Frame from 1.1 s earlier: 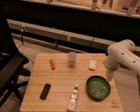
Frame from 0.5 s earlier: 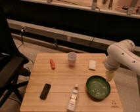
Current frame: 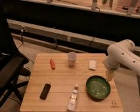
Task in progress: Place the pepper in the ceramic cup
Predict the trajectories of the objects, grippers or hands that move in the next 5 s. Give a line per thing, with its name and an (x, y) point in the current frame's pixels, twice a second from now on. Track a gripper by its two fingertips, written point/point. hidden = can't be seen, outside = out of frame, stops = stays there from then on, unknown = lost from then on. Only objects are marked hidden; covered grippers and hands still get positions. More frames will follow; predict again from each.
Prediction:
robot's right gripper: (108, 81)/(104, 65) (108, 81)/(104, 65) (108, 80)/(104, 65) (104, 78)/(100, 62) (100, 76)/(95, 61) (97, 74)/(93, 59) (91, 73)/(86, 58) (85, 71)/(79, 57) (81, 70)/(74, 57) (76, 69)/(68, 56) (72, 69)/(64, 56)

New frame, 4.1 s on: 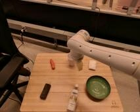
robot's right gripper: (80, 70)/(72, 57) (75, 69)/(67, 56) (72, 69)/(64, 56) (70, 68)/(62, 56) (68, 68)/(59, 56) (65, 68)/(56, 57) (64, 68)/(54, 57) (63, 68)/(53, 58) (62, 68)/(52, 59) (62, 68)/(52, 59) (62, 68)/(51, 60)

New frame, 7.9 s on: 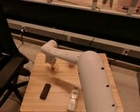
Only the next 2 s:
robot's right gripper: (57, 71)/(47, 64) (59, 69)/(48, 63) (59, 68)/(49, 63) (59, 68)/(48, 63) (57, 68)/(50, 65)

